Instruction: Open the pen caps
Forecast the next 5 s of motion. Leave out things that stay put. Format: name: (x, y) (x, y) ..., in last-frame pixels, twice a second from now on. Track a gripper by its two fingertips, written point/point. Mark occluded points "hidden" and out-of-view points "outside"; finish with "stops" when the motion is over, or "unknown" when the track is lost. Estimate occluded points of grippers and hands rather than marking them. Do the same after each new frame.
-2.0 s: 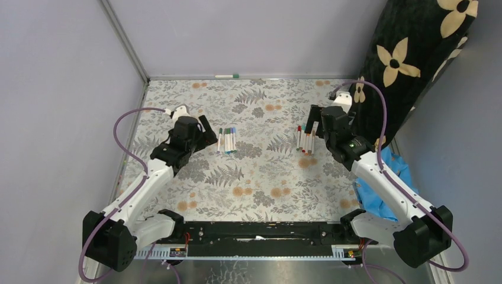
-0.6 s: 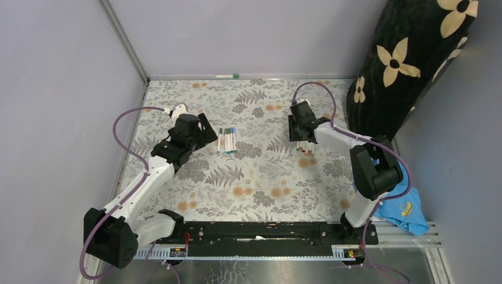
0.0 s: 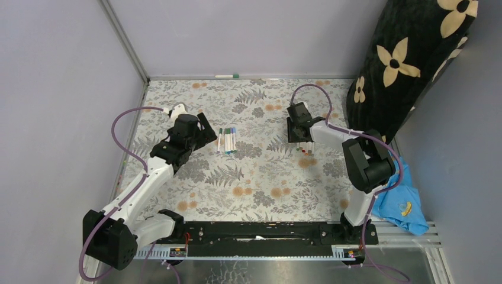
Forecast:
white pen with red tip: (298, 139) (298, 139) (298, 139) (298, 139) (298, 139) (299, 139) (292, 137) (274, 145) (260, 147) stops
red pen cap: hidden hidden hidden hidden hidden hidden (288, 124) (268, 132) (254, 134) stops
robot's left gripper: (194, 141)/(213, 132) (193, 141)/(213, 132) (193, 141)/(213, 132) (193, 141)/(213, 132) (193, 141)/(213, 132) (194, 141)/(213, 132) (218, 138)/(236, 130) (245, 135)/(257, 127) (253, 136)/(260, 130) (257, 132)/(258, 130) (257, 131)/(257, 131)
robot's right gripper: (291, 139)/(299, 139) (292, 138)/(299, 138) (293, 138)/(300, 138) (295, 137)/(302, 137) (297, 138)/(303, 138) (300, 139)/(300, 139) (293, 137)/(293, 137) (274, 146)/(274, 146) (260, 146)/(260, 146) stops

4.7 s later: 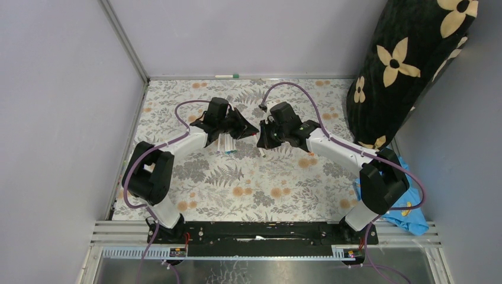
white pen with red tip: (260, 146) (259, 146) (258, 146) (259, 147) (262, 149) (268, 162) (272, 147) (280, 140) stops
red pen cap: (254, 133) (253, 133) (253, 133) hidden (252, 126) (232, 111) (214, 126) (204, 140) stops
robot's left gripper: (257, 131)/(258, 131) (257, 131)/(257, 130) (255, 131)/(256, 131) (258, 132)/(258, 131) (254, 130)/(255, 130) (230, 108)/(230, 107) (211, 125)/(211, 125) (201, 141)/(201, 141) (199, 144)/(201, 143) (194, 144)/(205, 141) (194, 144)/(206, 140)
robot's right gripper: (259, 145)/(259, 145) (257, 145)/(259, 144) (255, 145)/(258, 144) (253, 144)/(256, 143) (254, 144)/(255, 143) (264, 159)/(265, 159) (270, 140)/(271, 140) (281, 137)/(282, 137) (284, 134)/(285, 134) (279, 135)/(282, 135) (278, 135)/(283, 135)

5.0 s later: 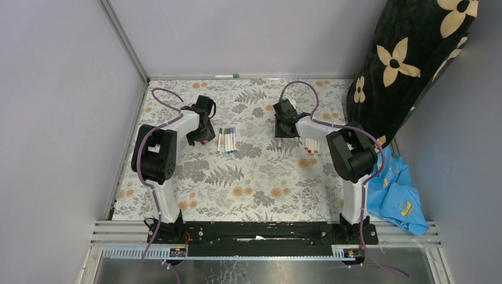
white pen with teal tip: (306, 140) (306, 140) (306, 140) (306, 140) (306, 140) (305, 140) (303, 140) (282, 140) (264, 141) (254, 141) (253, 141)
teal pen cap: hidden hidden hidden hidden hidden hidden hidden (271, 128) (259, 128) (248, 129) (247, 129)
robot's left gripper: (193, 144)/(206, 140) (193, 136)/(210, 129) (196, 136)/(213, 129) (197, 136)/(214, 129) (198, 135)/(215, 129) (199, 135)/(216, 128) (204, 133)/(221, 126) (230, 129)/(245, 122) (243, 131)/(256, 123) (247, 132)/(255, 125) (248, 131)/(253, 127)
robot's right gripper: (278, 135)/(283, 135) (292, 129)/(298, 129) (301, 134)/(308, 134) (303, 136)/(309, 137) (303, 138)/(309, 138) (305, 139)/(306, 139) (305, 142)/(305, 142) (283, 141)/(283, 141) (261, 140)/(261, 140) (255, 142)/(255, 142) (253, 142)/(253, 142)

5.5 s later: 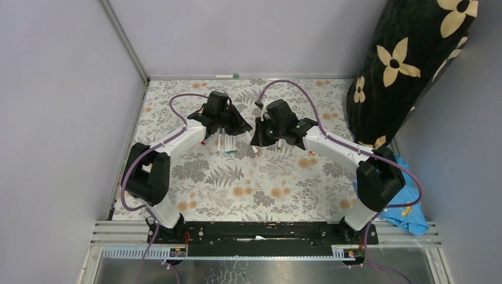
white pen with teal tip: (252, 142) (251, 142) (250, 143) (247, 142) (245, 141) (248, 149) (253, 162) (262, 160) (278, 147) (286, 143) (286, 142)
teal pen cap: (246, 130) (245, 131) (244, 131) (242, 131) (239, 131) hidden hidden hidden hidden (202, 146) (201, 146)
robot's left gripper: (249, 129)/(250, 128) (248, 129)/(250, 128) (249, 130)/(250, 129) (243, 127)/(244, 126) (240, 127)/(241, 126) (240, 126)/(241, 125) (228, 98)/(229, 97) (213, 116)/(215, 116) (200, 134)/(202, 134) (198, 144)/(199, 143) (194, 145)/(199, 143)
robot's right gripper: (253, 143)/(253, 143) (250, 144)/(252, 143) (247, 144)/(249, 143) (245, 142)/(245, 142) (244, 141)/(244, 141) (243, 140)/(243, 140) (251, 173)/(251, 173) (258, 156)/(258, 156) (280, 140)/(280, 140) (288, 143)/(288, 143) (286, 142)/(289, 142)

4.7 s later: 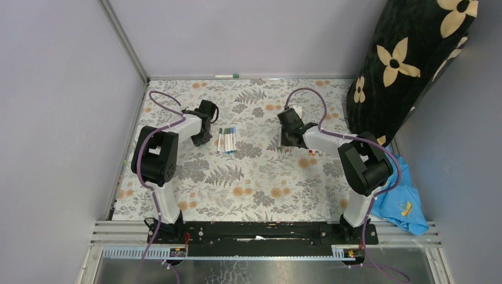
white pen with blue tip: (235, 140) (235, 140) (235, 140) (235, 140) (235, 140) (235, 140) (235, 140) (236, 141) (243, 145) stops
robot's left gripper: (197, 145)/(199, 144) (194, 146)/(200, 143) (192, 144)/(202, 138) (193, 136)/(208, 127) (195, 134)/(210, 123) (195, 134)/(210, 123) (195, 133)/(209, 122) (195, 135)/(209, 123) (199, 137)/(213, 126) (222, 141)/(232, 128) (232, 142)/(240, 131)
robot's right gripper: (286, 141)/(288, 141) (284, 142)/(288, 142) (284, 138)/(290, 138) (272, 123)/(279, 122) (243, 133)/(250, 132) (233, 137)/(240, 135) (234, 141)/(241, 139) (235, 142)/(240, 140) (244, 145)/(244, 145) (248, 148)/(248, 148) (244, 150)/(244, 150)

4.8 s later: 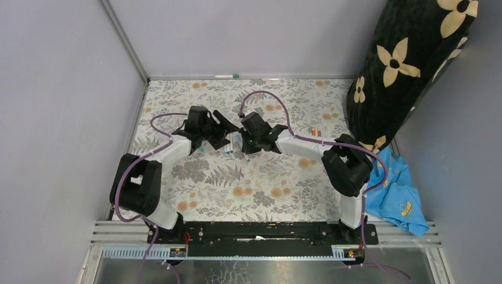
white pen with blue tip: (243, 148) (242, 149) (242, 150) (242, 150) (242, 150) (240, 149) (239, 148) (241, 147) (245, 147) (248, 148) (256, 168)
robot's left gripper: (230, 140)/(239, 129) (234, 140)/(240, 132) (237, 138)/(240, 134) (238, 137)/(239, 136) (238, 136)/(239, 135) (237, 133)/(238, 132) (237, 133)/(238, 131) (237, 131)/(238, 130) (238, 133)/(239, 132) (238, 133)/(239, 131) (220, 114)/(220, 114)
robot's right gripper: (245, 150)/(245, 150) (242, 148)/(242, 148) (242, 151)/(242, 151) (243, 150)/(243, 150) (242, 150)/(243, 149) (239, 148)/(241, 147) (236, 147)/(239, 146) (239, 146)/(239, 146) (243, 148)/(243, 148) (245, 146)/(245, 146) (254, 172)/(254, 172)

